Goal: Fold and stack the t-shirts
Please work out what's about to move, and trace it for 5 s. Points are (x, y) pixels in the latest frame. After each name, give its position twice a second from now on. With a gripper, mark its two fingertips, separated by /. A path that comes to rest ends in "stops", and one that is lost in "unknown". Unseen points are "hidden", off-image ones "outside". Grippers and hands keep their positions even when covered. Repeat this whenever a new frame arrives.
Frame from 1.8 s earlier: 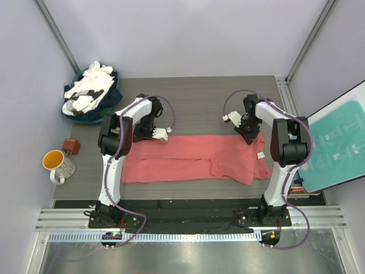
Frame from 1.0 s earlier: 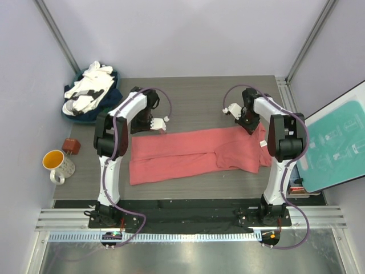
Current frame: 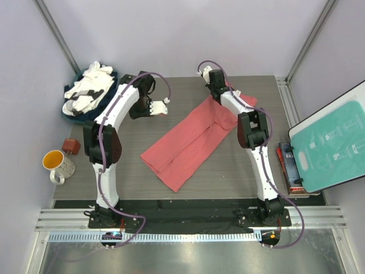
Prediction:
coral red t-shirt: (197, 136) (197, 136) (197, 136) (199, 137) (206, 146) (212, 154) (212, 154) (212, 154) (212, 154) (211, 148) (211, 137)
robot's left gripper: (134, 119)/(134, 119) (128, 112)/(128, 112) (114, 101)/(130, 111) (112, 88)/(129, 98) (114, 83)/(130, 95) (126, 80)/(141, 94) (130, 84)/(145, 100) (126, 92)/(140, 110) (130, 76)/(143, 94) (132, 72)/(146, 89) (131, 73)/(145, 89)
robot's right gripper: (222, 88)/(222, 88) (202, 107)/(202, 107) (178, 138)/(178, 138) (173, 147)/(173, 147) (189, 163)/(189, 163) (196, 164)/(196, 164) (212, 101)/(212, 101) (222, 102)/(222, 102) (225, 108)/(225, 108) (220, 103)/(220, 103) (215, 89)/(215, 89)

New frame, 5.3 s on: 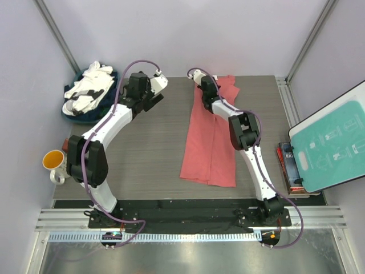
coral red t-shirt: (211, 131) (211, 131) (211, 131) (211, 131) (211, 131) (211, 131) (211, 131) (211, 131) (208, 133) (205, 140) (203, 140)
robot's left gripper: (133, 85)/(147, 100) (155, 92)/(165, 109) (178, 139)/(170, 157) (188, 159)/(175, 174) (190, 167)/(176, 180) (190, 167)/(178, 179) (190, 170)/(181, 178) (183, 175)/(183, 175) (182, 172)/(181, 172) (174, 184)/(173, 185) (176, 173)/(175, 173)
robot's right gripper: (214, 82)/(214, 82) (207, 88)/(220, 72) (233, 165)/(230, 146) (240, 184)/(232, 168) (236, 185)/(229, 173) (238, 192)/(230, 180) (236, 191)/(228, 180) (230, 182)/(230, 182) (226, 178)/(226, 178) (225, 191)/(225, 191) (222, 181)/(222, 181)

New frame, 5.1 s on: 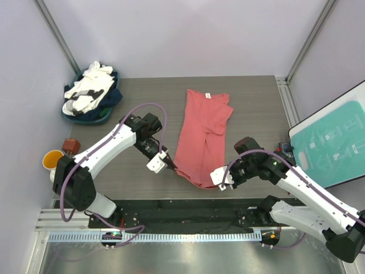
coral red t-shirt: (204, 139) (203, 135) (203, 132) (203, 131) stops
robot's left gripper: (176, 170)/(176, 170) (177, 156)/(177, 156) (181, 146)/(180, 147) (183, 135)/(182, 136) (188, 123)/(182, 134) (187, 113)/(181, 131) (176, 150)/(165, 167) (178, 158)/(166, 174) (181, 153)/(171, 169) (182, 154)/(176, 165) (181, 156)/(181, 156)
robot's right gripper: (222, 179)/(222, 179) (221, 160)/(221, 160) (224, 146)/(224, 146) (224, 141)/(224, 141) (223, 136)/(224, 127) (227, 124)/(233, 109) (227, 167)/(224, 150) (224, 179)/(219, 163) (222, 176)/(218, 160) (221, 175)/(217, 160) (218, 167)/(218, 167)

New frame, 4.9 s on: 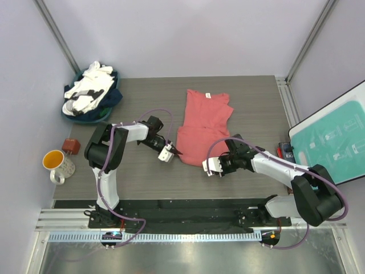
coral red t-shirt: (204, 129) (201, 132) (192, 145) (193, 158) (193, 155) (193, 149) (193, 141) (193, 141) (193, 140) (192, 134) (193, 133)
robot's left gripper: (181, 156)/(181, 156) (176, 160)/(175, 161) (172, 173)/(171, 173) (169, 183)/(169, 184) (175, 158)/(175, 159) (176, 140)/(176, 140) (178, 120)/(172, 137) (181, 102)/(178, 120) (186, 108)/(181, 125) (188, 96)/(185, 110) (191, 94)/(192, 108)
robot's right gripper: (219, 169)/(218, 166) (216, 163)/(216, 163) (219, 173)/(219, 173) (219, 177)/(219, 177) (215, 150)/(215, 150) (213, 133)/(213, 133) (216, 124)/(219, 108) (218, 130)/(228, 119) (214, 138)/(221, 137) (214, 140)/(221, 141) (215, 144)/(221, 147)

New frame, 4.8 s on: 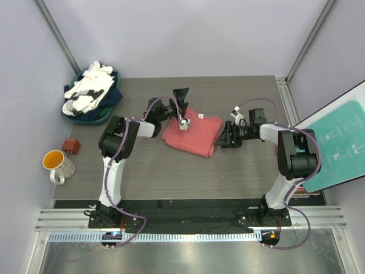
coral red t-shirt: (192, 133) (193, 133) (194, 132) (193, 131) (207, 117) (225, 103) (247, 97) (261, 94) (265, 93) (267, 93) (269, 93)
robot's left gripper: (189, 90)/(189, 104) (197, 109)/(196, 124) (200, 118)/(198, 132) (202, 115)/(201, 129) (197, 110)/(197, 124) (185, 108)/(187, 122) (179, 107)/(180, 122) (179, 108)/(180, 123) (179, 109)/(179, 123) (179, 109)/(179, 123) (182, 107)/(181, 122)
robot's right gripper: (215, 144)/(221, 146) (214, 141)/(221, 144) (211, 137)/(217, 142) (204, 135)/(206, 136) (210, 124)/(211, 124) (237, 100)/(237, 100) (257, 94)/(258, 94) (275, 90)/(276, 90) (279, 90)/(280, 90) (277, 93)/(293, 84) (254, 79)/(270, 72)

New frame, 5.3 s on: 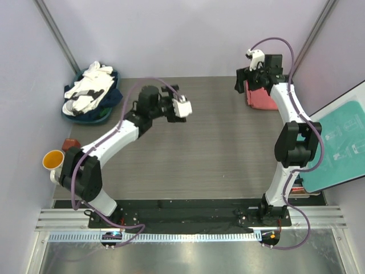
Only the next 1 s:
robot's left gripper: (178, 90)/(183, 111) (153, 88)/(169, 99) (141, 91)/(159, 97)
robot's right gripper: (236, 88)/(251, 83) (241, 104)/(259, 100) (240, 95)/(260, 94)

